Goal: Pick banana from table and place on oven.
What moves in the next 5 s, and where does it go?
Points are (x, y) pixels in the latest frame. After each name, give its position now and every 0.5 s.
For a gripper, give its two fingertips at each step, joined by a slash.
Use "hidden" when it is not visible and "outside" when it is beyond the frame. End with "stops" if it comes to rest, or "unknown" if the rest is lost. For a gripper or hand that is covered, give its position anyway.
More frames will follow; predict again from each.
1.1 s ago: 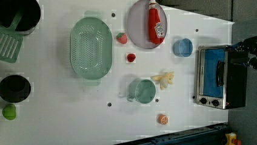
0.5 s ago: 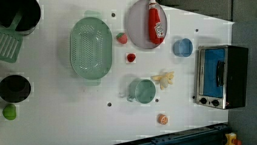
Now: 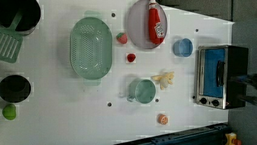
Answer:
peeled toy banana: (164, 80) (164, 80) (164, 80) (163, 78) (162, 77) (179, 74) (226, 75) (239, 81) (240, 81) (242, 78) (240, 78)
black robot gripper: (228, 79)/(237, 97) (183, 74)/(193, 87) (169, 69)/(179, 81) (166, 70)/(174, 79) (164, 72)/(169, 78) (180, 69)/(185, 75) (228, 68)/(233, 76) (242, 75)/(246, 83) (242, 76)/(246, 82) (242, 72)/(247, 78) (241, 71)/(246, 79)

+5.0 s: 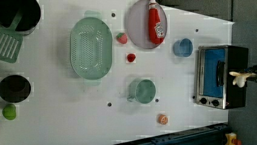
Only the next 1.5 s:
black robot gripper: (241, 71)/(246, 78) (243, 72)/(248, 85) outside outside

